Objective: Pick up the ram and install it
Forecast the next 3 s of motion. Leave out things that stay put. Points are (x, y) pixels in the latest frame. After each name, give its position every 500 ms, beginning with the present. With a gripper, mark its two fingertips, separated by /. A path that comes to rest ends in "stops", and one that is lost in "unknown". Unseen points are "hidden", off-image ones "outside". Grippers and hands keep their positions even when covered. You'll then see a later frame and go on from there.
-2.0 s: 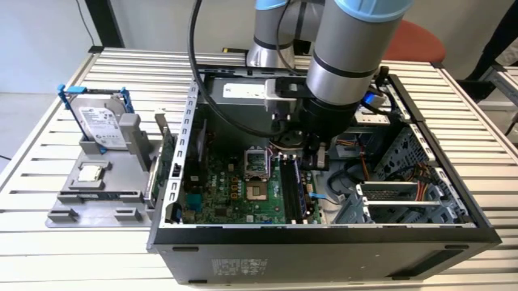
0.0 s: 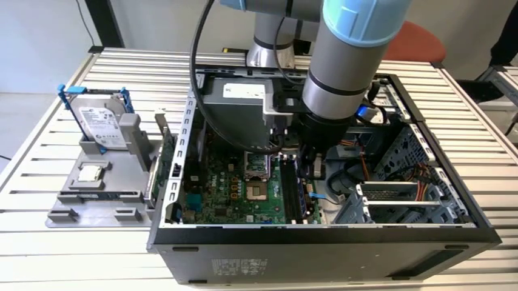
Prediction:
gripper: (302, 175)/(302, 175) (302, 177)/(302, 177) (302, 180)/(302, 180) (301, 183)/(301, 183) (303, 178)/(303, 178) (305, 171)/(305, 171) (308, 163)/(308, 163)

